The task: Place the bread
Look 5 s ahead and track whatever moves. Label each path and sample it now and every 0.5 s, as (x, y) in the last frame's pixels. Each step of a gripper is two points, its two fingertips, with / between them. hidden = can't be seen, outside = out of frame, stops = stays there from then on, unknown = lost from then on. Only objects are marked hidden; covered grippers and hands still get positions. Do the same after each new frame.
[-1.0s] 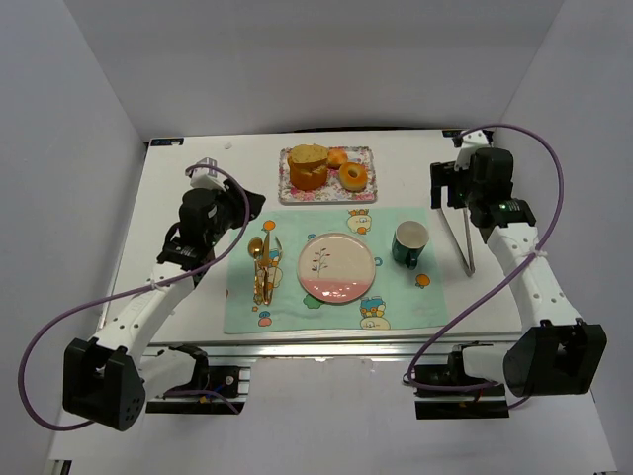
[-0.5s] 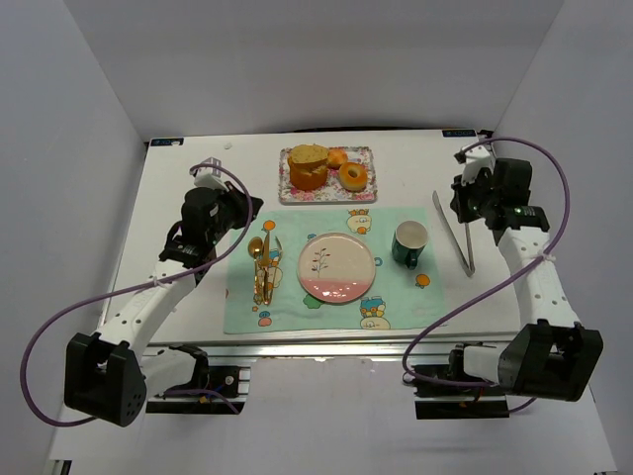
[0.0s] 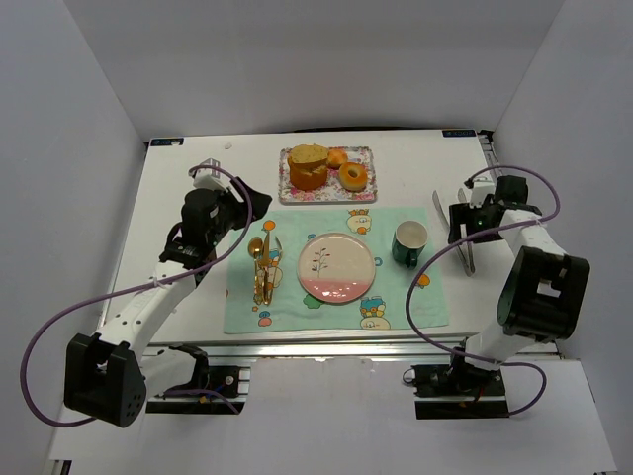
metal tongs: (459, 232) (459, 232) (456, 220) (430, 165) (393, 143) (390, 159) (391, 168) (389, 173) (387, 175) stops
robot's right gripper: (450, 241)/(477, 238) (450, 242)/(474, 239) (459, 239)/(466, 238) (442, 182)/(448, 179) (394, 149)/(400, 143) (389, 168)/(396, 162) (390, 177)/(399, 172) (388, 181)/(398, 176) (386, 182)/(395, 178) (386, 182)/(391, 180) (388, 173)/(392, 171)

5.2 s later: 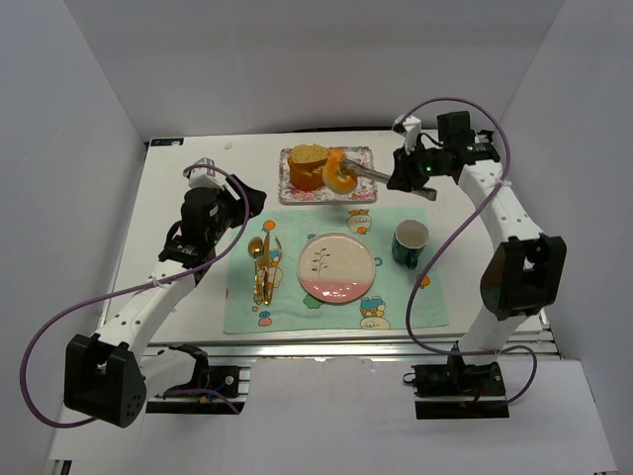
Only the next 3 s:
orange bagel: (340, 176) (319, 249) (321, 265) stops
metal tongs: (389, 180) (369, 239) (369, 248) (368, 248) (406, 223) (451, 195) (458, 218)
robot's left gripper: (246, 201)/(263, 193) (246, 200)/(263, 192) (244, 202)/(261, 194) (243, 202)/(261, 193) (246, 200)/(258, 194) (263, 200)/(263, 200) (259, 205)/(271, 200)
robot's right gripper: (386, 186)/(389, 183) (373, 252)/(374, 248) (372, 256)/(374, 246) (371, 257)/(374, 246) (371, 230)/(371, 229) (455, 209)/(457, 209) (454, 237)/(470, 237)

